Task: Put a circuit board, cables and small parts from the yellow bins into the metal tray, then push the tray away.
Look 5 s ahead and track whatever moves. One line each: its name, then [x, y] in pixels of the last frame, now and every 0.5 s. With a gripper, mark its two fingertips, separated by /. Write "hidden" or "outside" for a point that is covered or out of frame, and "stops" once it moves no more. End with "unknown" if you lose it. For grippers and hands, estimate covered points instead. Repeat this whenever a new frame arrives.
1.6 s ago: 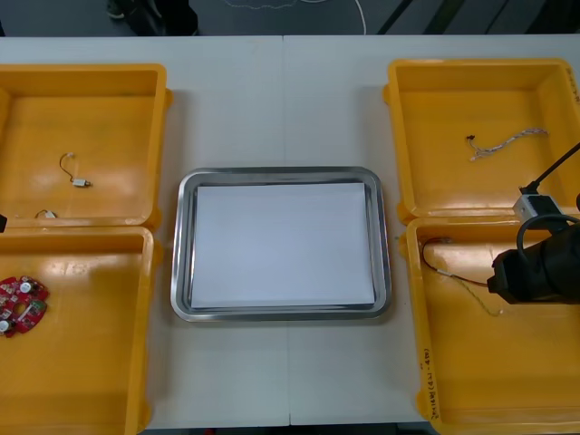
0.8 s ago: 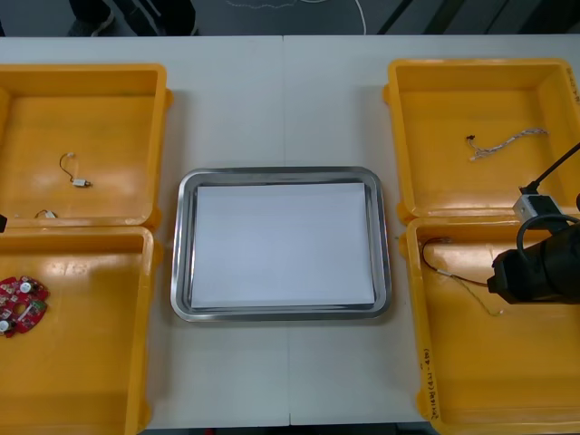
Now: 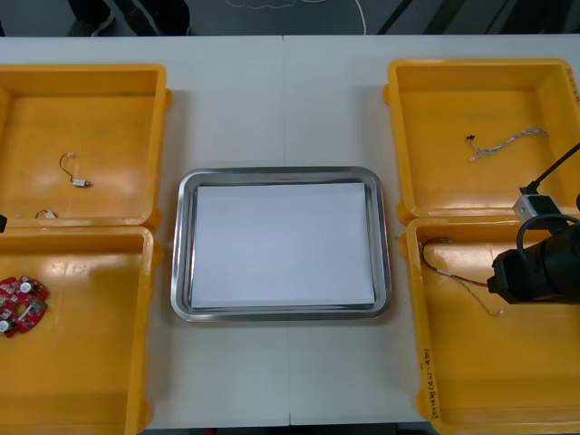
robot's left gripper: [8, 226]/outside [8, 226]/outside [8, 226]/outside [8, 226]/outside [8, 226]/outside [8, 232]/outside [6, 265]/outside outside outside outside outside
robot's right gripper: [485, 288]/[516, 288] [485, 288]/[516, 288] [485, 288]/[516, 288] [485, 288]/[516, 288] [485, 288]/[516, 288] [485, 289]/[517, 289] [503, 293]/[535, 292] [501, 283]/[525, 264] [487, 276]/[505, 255] [468, 295]/[484, 274] [467, 299]/[483, 278]

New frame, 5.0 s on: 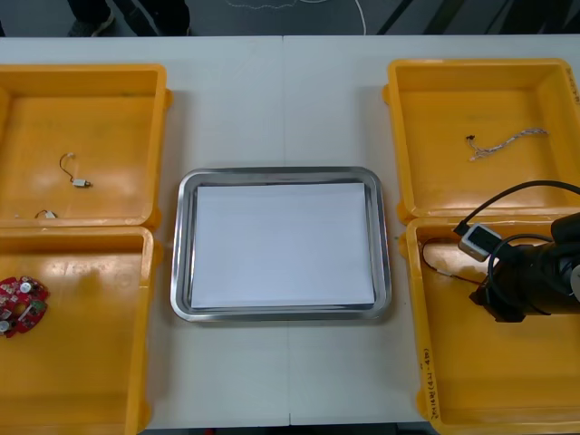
round red circuit board: [20, 306] [20, 306] [20, 306] [20, 306] [19, 305] [21, 310] [25, 318] [31, 335] [34, 340] stops
red, black and yellow cable harness: [459, 275] [459, 275] [461, 276] [467, 278] [498, 282] [523, 298] [533, 321] [537, 330] stops
robot's left gripper: outside [11, 328]/outside [14, 325]/outside [20, 328]/outside [20, 328]/[2, 319] [14, 325]/[8, 321] [16, 332]/[11, 328] [11, 359]/[8, 356] [14, 369]/[2, 358] [19, 364]/outside [21, 333]/outside
robot's right gripper: [467, 299]/[483, 278] [461, 303]/[476, 282] [467, 296]/[472, 288] [474, 293]/[474, 292] [514, 293]/[515, 293] [566, 342]/[566, 342] [563, 358]/[564, 357] [546, 366]/[566, 347] [538, 353]/[556, 333] [527, 328]/[545, 307] [506, 336]/[525, 315]

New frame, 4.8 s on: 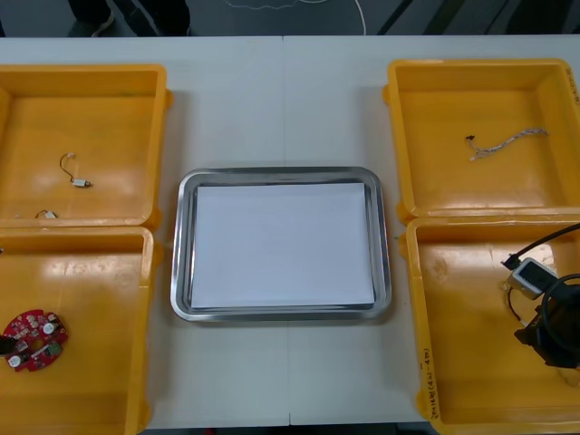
round red circuit board: [35, 340] [35, 340] [35, 340] [35, 340] [35, 340] [35, 340] [35, 338] [35, 337] [38, 335] [24, 332] [14, 315]
red, black and yellow cable harness: [537, 330] [537, 330] [537, 330] [537, 330] [538, 329] [538, 328] [524, 326] [500, 312] [462, 295] [447, 293] [439, 293]
robot's left gripper: [17, 342]/outside [25, 329]/outside [43, 317]/[11, 341] [63, 325]/[32, 345] [73, 328]/[43, 348] [74, 327]/[46, 345] [77, 336]/[48, 354] [81, 338]/[52, 354] [68, 346]/[65, 348] [57, 350]/[53, 352] [39, 336]/[35, 338]
robot's right gripper: [510, 336]/[528, 315] [510, 336]/[529, 316] [513, 339]/[532, 321] [508, 339]/[528, 322] [516, 329]/[516, 328] [519, 328]/[520, 327] [505, 315]/[506, 314] [489, 295]/[490, 295] [450, 278]/[451, 278] [428, 277]/[429, 277] [427, 278]/[428, 278]

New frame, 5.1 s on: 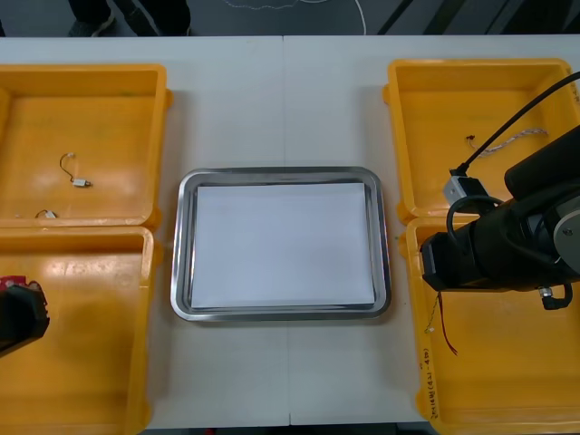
round red circuit board: [15, 307] [38, 243] [90, 214] [163, 218] [207, 237] [222, 260] [224, 268] [226, 275] stops
red, black and yellow cable harness: [439, 293] [439, 293] [439, 293] [439, 293] [439, 293] [439, 293] [439, 293] [439, 293] [439, 293] [437, 291] [430, 280]
robot's left gripper: [41, 324]/[37, 326] [63, 267]/[59, 268] [114, 241]/[110, 242] [181, 245]/[176, 245] [226, 256]/[222, 256] [236, 276]/[232, 276] [235, 290]/[231, 290] [241, 297]/[238, 297] [256, 296]/[225, 298] [272, 265]/[239, 267] [250, 219]/[215, 223]

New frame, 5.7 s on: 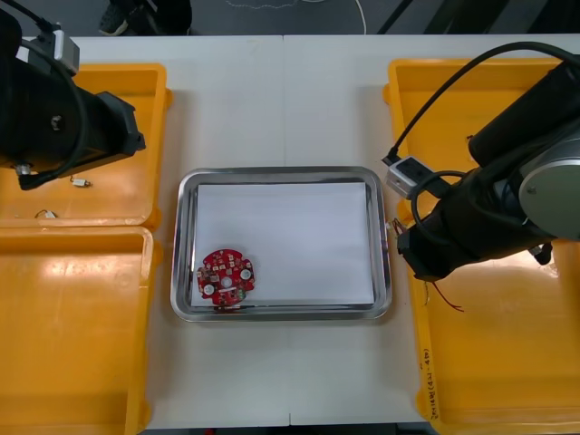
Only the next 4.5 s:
red, black and yellow cable harness: [420, 266] [383, 267] [345, 268] [318, 270] [306, 275] stops
robot's left gripper: [146, 146]/[112, 157] [80, 152]/[45, 160] [59, 145]/[24, 155] [56, 162]/[22, 166] [70, 174]/[37, 177] [61, 191]/[32, 186] [61, 199]/[33, 196] [64, 212]/[37, 209] [63, 216]/[37, 213] [53, 216]/[47, 215]
robot's right gripper: [406, 258]/[406, 257] [375, 256]/[375, 255] [333, 259]/[333, 258] [302, 273]/[302, 272] [291, 284]/[291, 283] [293, 285]/[293, 284] [290, 297]/[291, 267] [288, 295]/[290, 264] [330, 248]/[339, 219] [365, 181]/[383, 157]

